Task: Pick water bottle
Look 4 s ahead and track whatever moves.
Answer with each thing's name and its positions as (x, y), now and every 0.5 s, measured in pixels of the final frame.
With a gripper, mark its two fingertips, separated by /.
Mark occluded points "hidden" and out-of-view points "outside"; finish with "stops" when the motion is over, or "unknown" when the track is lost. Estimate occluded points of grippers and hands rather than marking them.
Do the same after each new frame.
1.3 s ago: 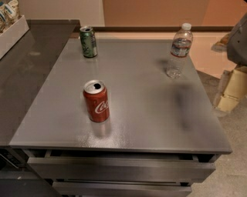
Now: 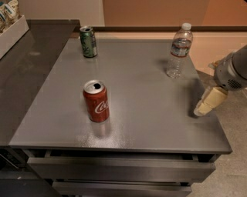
robot gripper: (197, 113)/(210, 65) (196, 104)/(214, 61) (191, 93)/(211, 56) (186, 85)/(205, 51) (180, 78)/(198, 47) (175, 72)/(191, 43) (171, 65)/(186, 41) (169, 56)/(178, 43) (170, 50)/(177, 40)

